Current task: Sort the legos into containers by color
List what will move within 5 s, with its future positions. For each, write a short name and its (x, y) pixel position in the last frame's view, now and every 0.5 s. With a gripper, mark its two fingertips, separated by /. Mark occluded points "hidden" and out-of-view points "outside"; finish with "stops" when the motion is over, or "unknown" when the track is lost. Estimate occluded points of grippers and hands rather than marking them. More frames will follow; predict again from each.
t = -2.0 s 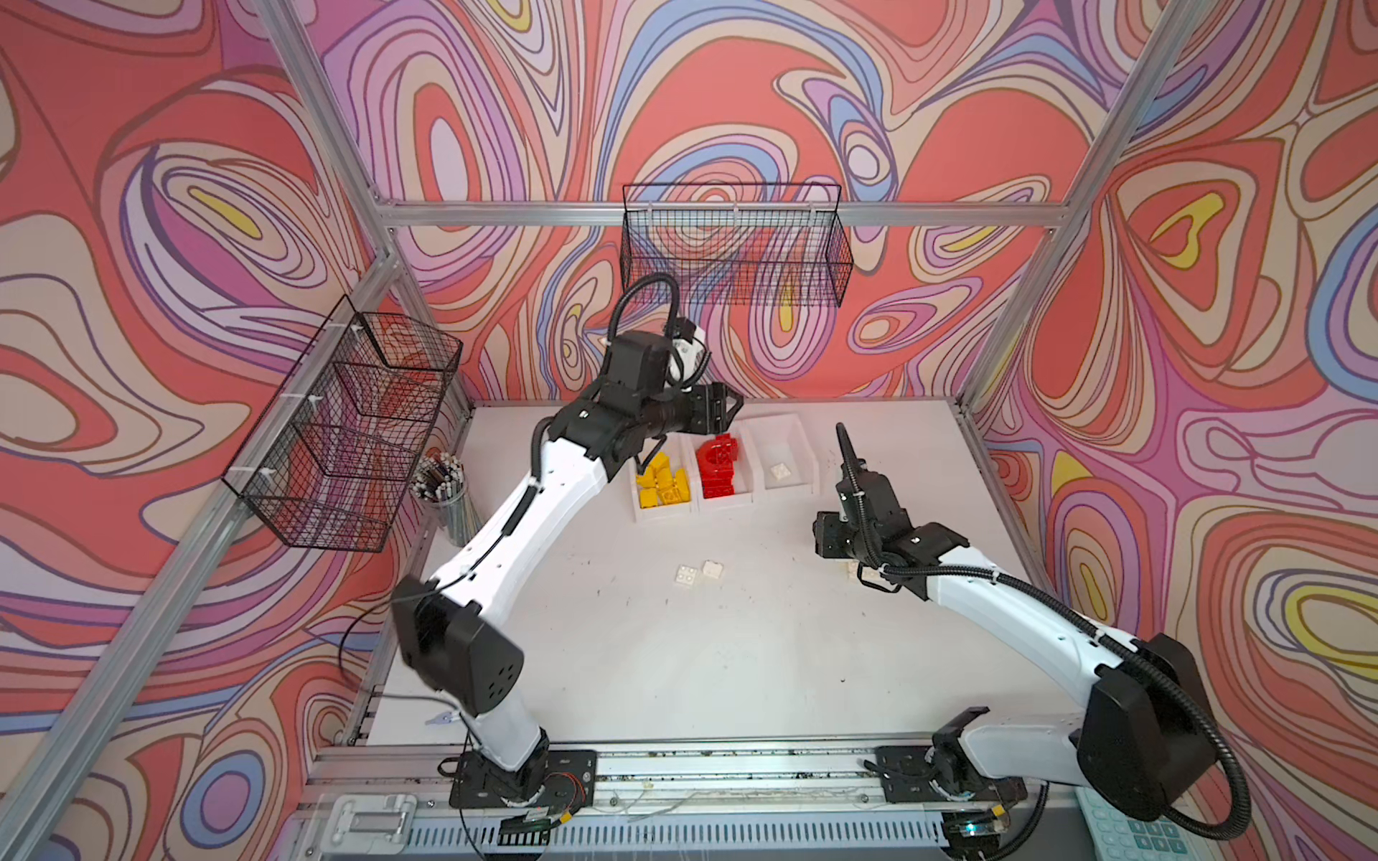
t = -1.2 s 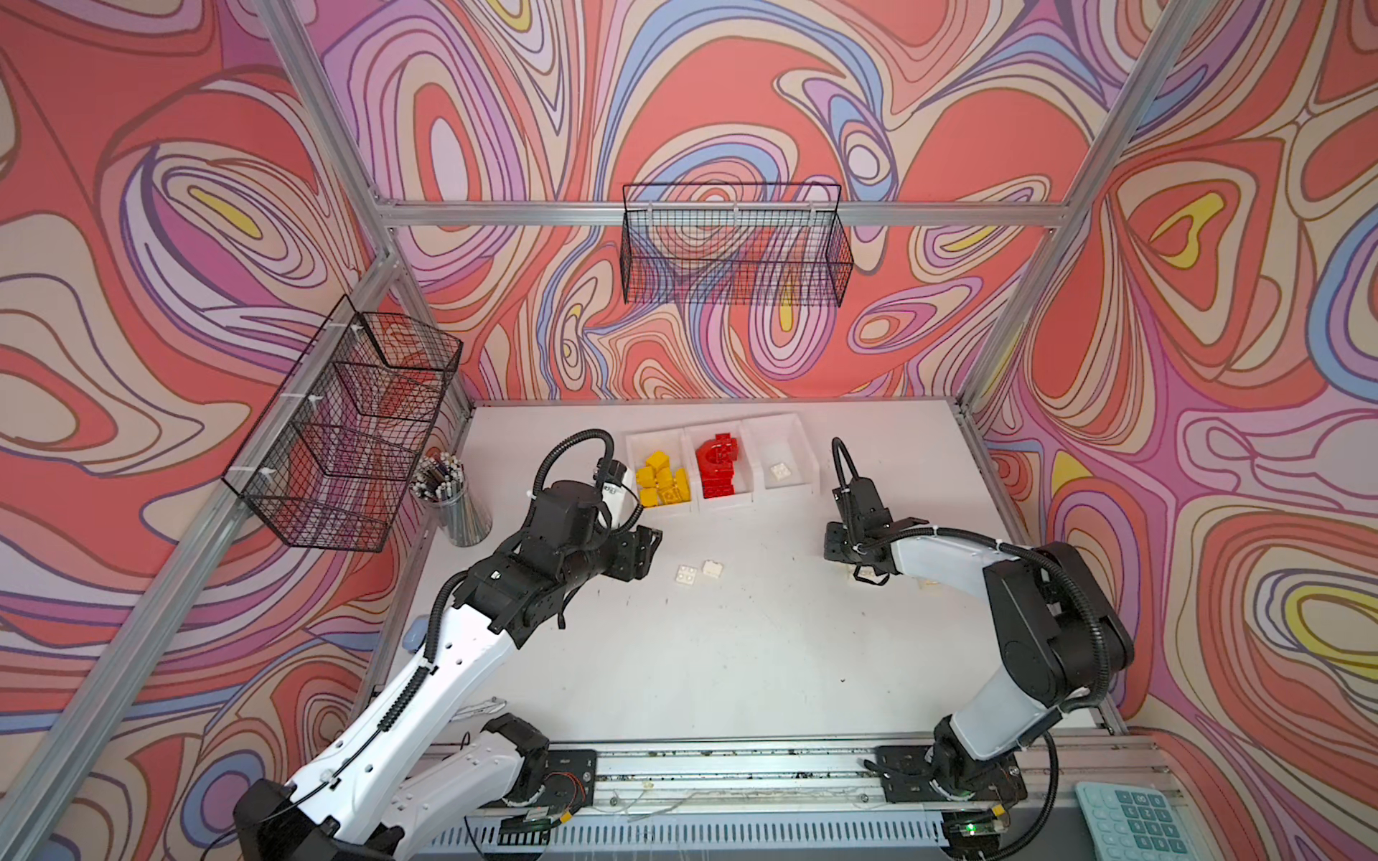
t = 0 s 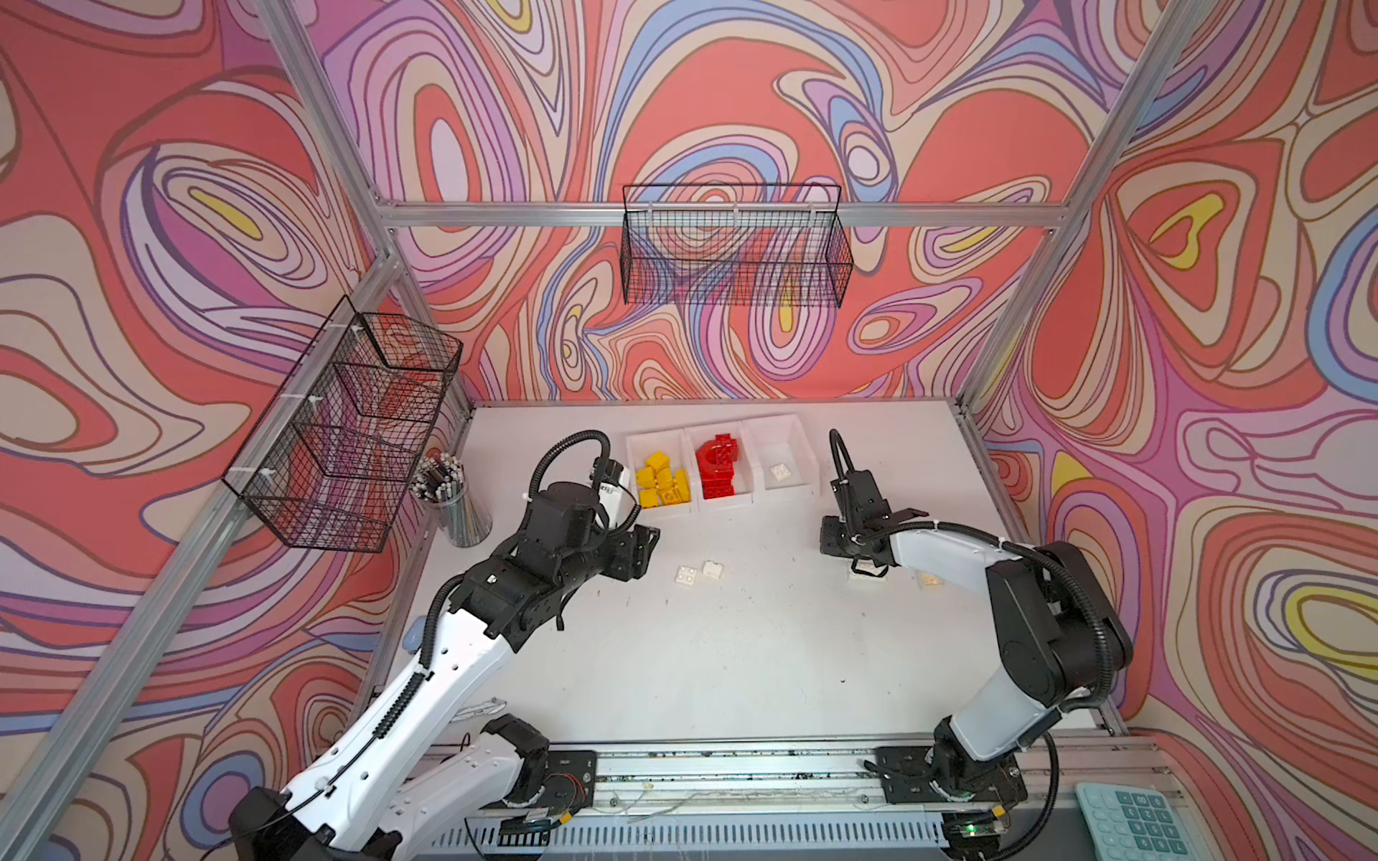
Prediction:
robot's left gripper: (616, 523)/(656, 533) (620, 531)/(660, 541) (623, 538)/(662, 549) (631, 544)/(669, 554) (651, 573)/(688, 582) (668, 573)/(697, 581) (679, 573)/(691, 576) (698, 537)/(710, 539) (764, 449)/(777, 450) (798, 439)/(808, 439) (785, 433)/(799, 432)
robot's right gripper: (829, 537)/(842, 539) (787, 444)/(799, 446) (760, 436)/(779, 439) (768, 439)/(789, 441) (799, 469)/(829, 472) (805, 492)/(834, 493) (806, 493)/(836, 495) (806, 494)/(835, 495) (823, 496)/(850, 494) (820, 510)/(846, 508) (820, 510)/(845, 507)

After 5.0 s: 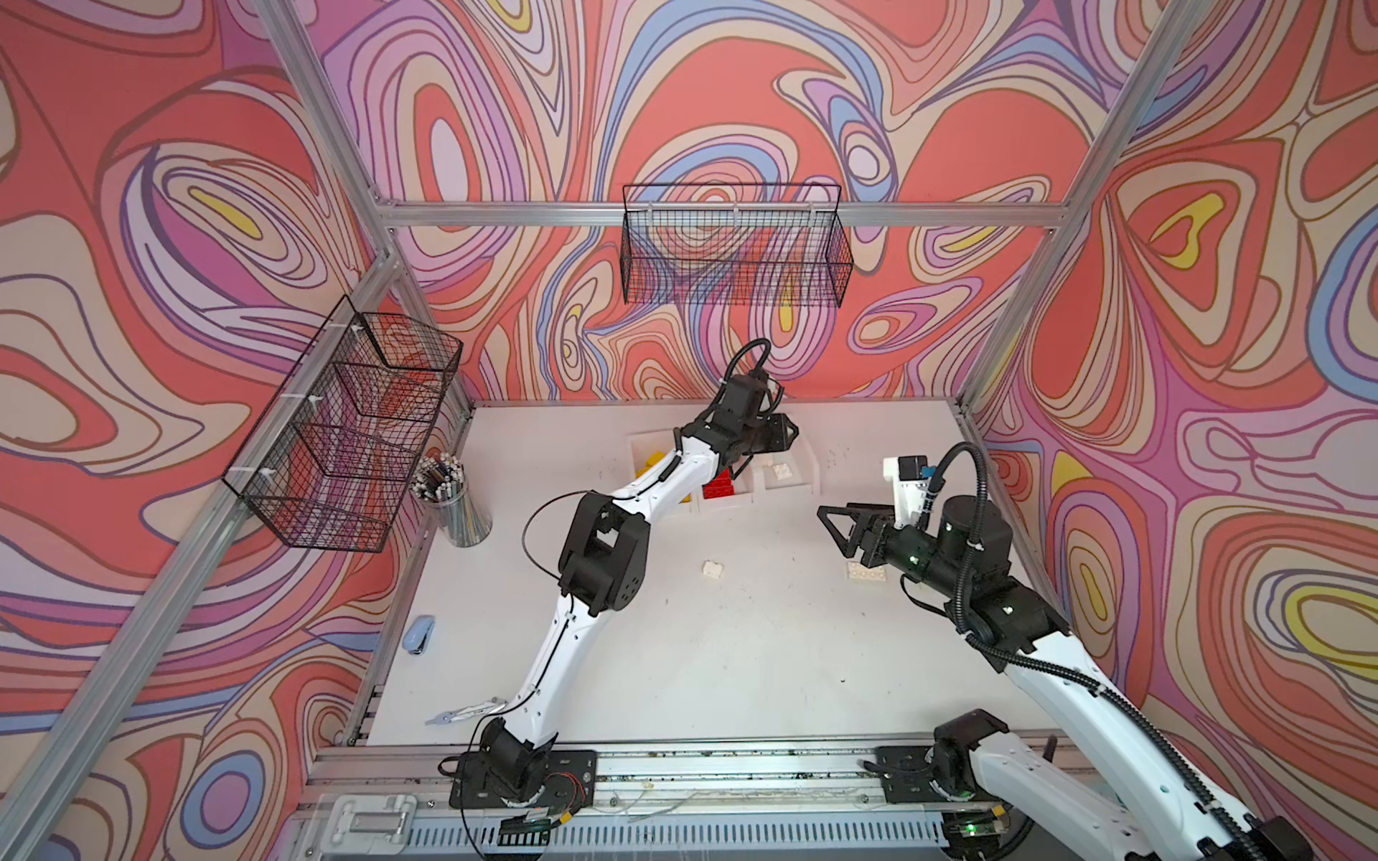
robot's left gripper: (785, 433)/(799, 432) (767, 434)/(794, 431) (684, 375)/(720, 376) (627, 488)/(668, 495) (608, 509)/(651, 517) (606, 507)/(649, 515) (606, 507)/(649, 515) (605, 506)/(648, 514) (605, 506)/(648, 514) (620, 522)/(660, 530) (628, 528)/(668, 536)
robot's right gripper: (820, 510)/(845, 507) (821, 508)/(847, 507) (830, 515)/(866, 524) (839, 538)/(890, 548) (839, 557)/(889, 566) (836, 561)/(885, 571) (840, 565)/(872, 572) (835, 554)/(866, 562) (797, 452)/(826, 458) (769, 436)/(796, 442) (774, 431)/(802, 436)

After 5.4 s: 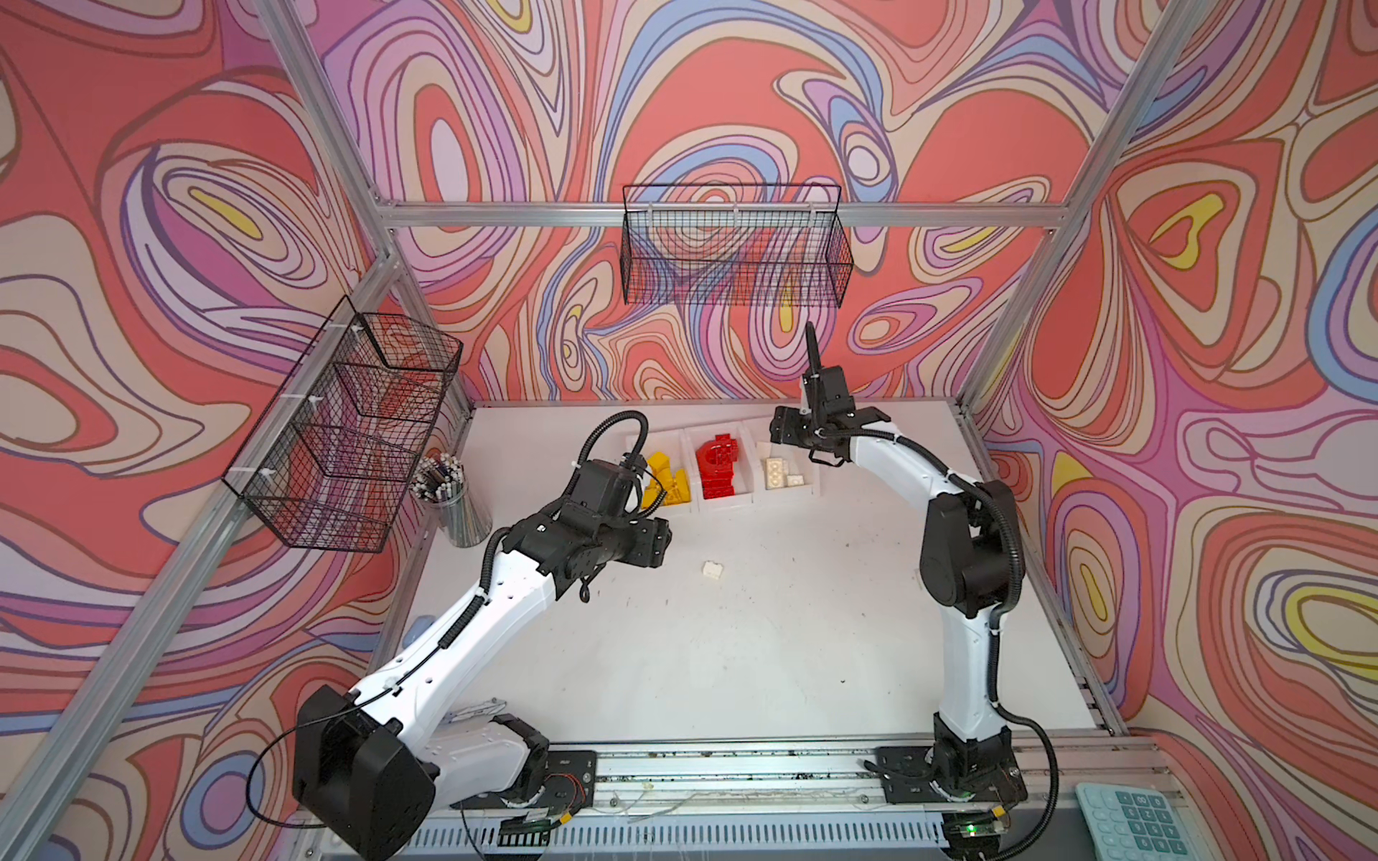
small white lego brick: (713, 570) (713, 570) hidden hidden hidden hidden hidden hidden hidden hidden (784, 450)
robot's left gripper: (629, 528)/(669, 537) (656, 539)/(693, 550) (681, 552)/(716, 563) (693, 567)/(722, 577) (701, 567)/(726, 576) (706, 568)/(724, 574) (709, 569)/(722, 573) (741, 501)/(755, 506) (760, 438)/(772, 440) (765, 441)/(791, 441) (749, 423)/(784, 426)
robot's right gripper: (772, 426)/(806, 432) (808, 435)/(843, 443) (825, 500)/(858, 508) (818, 516)/(851, 524) (812, 522)/(845, 530) (813, 523)/(846, 531) (815, 522)/(848, 529) (816, 525)/(847, 531) (816, 524)/(845, 528) (814, 530)/(843, 533) (827, 524)/(862, 533)

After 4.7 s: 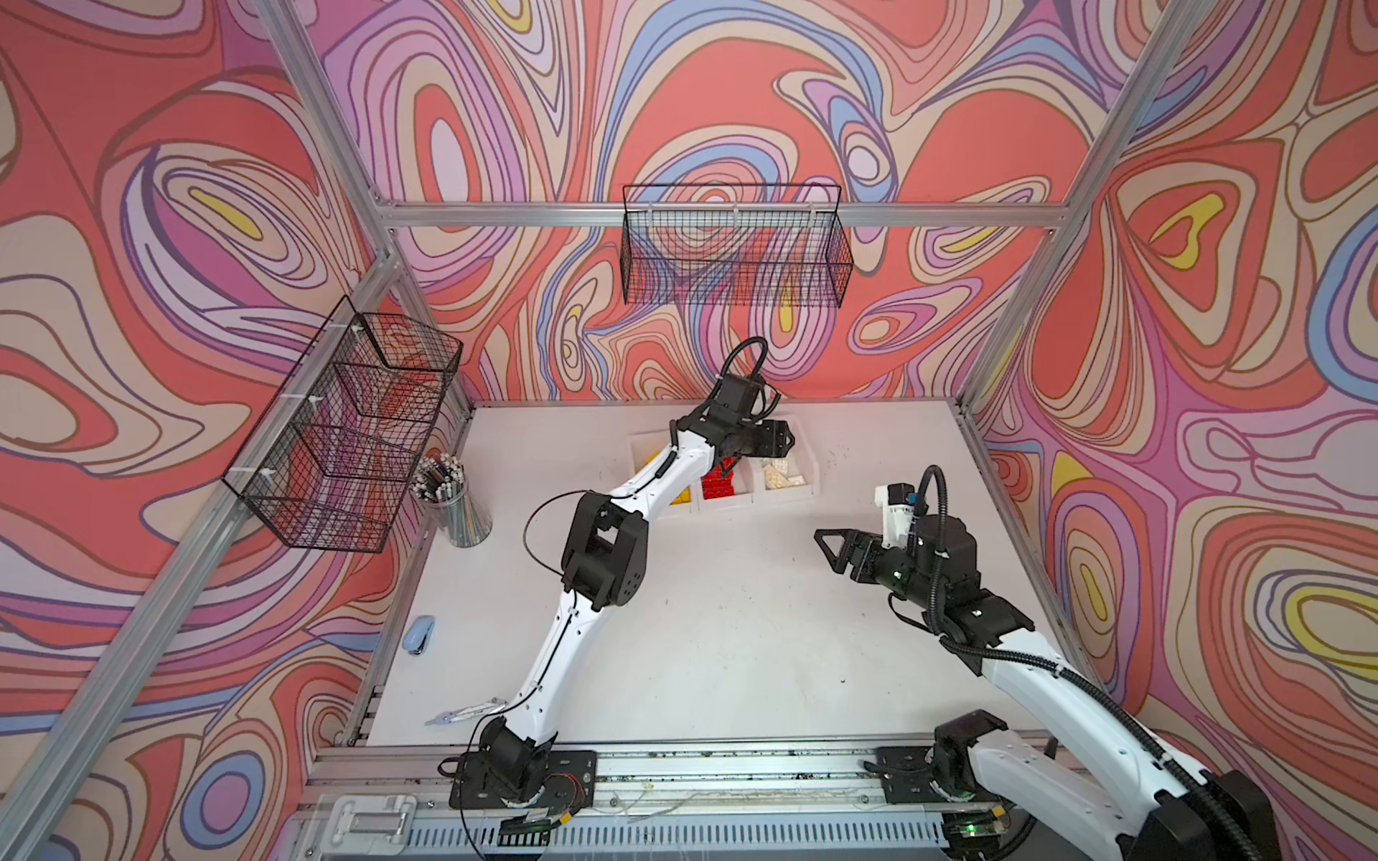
robot's left gripper: (763, 440)/(794, 440) (716, 401)/(757, 409) (622, 510)/(667, 523) (616, 528)/(659, 542) stops
robot's right gripper: (817, 533)/(848, 539) (842, 518)/(883, 532) (889, 528)/(930, 555) (915, 553)/(959, 587) (908, 558)/(950, 589) (913, 567)/(943, 586) (911, 569)/(929, 581) (895, 564)/(910, 572) (875, 559)/(889, 564) (853, 539)/(867, 543) (795, 451)/(808, 455)

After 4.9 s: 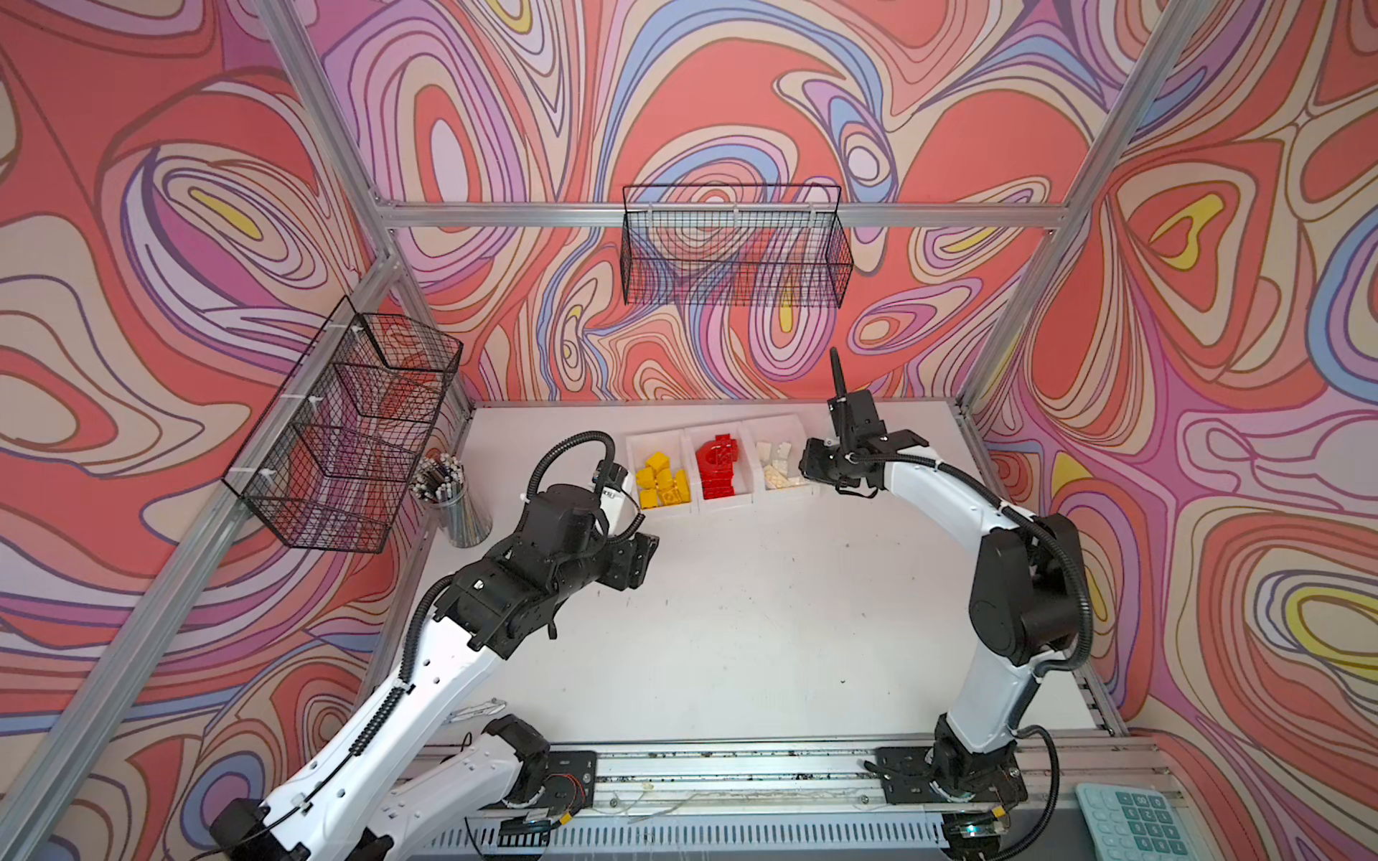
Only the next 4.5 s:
robot's left gripper: (612, 526)/(655, 541) (612, 525)/(655, 541) (612, 530)/(655, 545) (578, 522)/(624, 535) (521, 535)/(584, 533) (485, 565)/(539, 548) (512, 528)/(564, 519) (530, 529)/(582, 527) (526, 516)/(577, 513) (529, 516)/(581, 514)
robot's right gripper: (802, 464)/(815, 467) (775, 423)/(787, 426) (759, 419)/(789, 426) (791, 417)/(834, 423) (860, 489)/(913, 498) (865, 500)/(916, 507) (883, 500)/(935, 513) stops

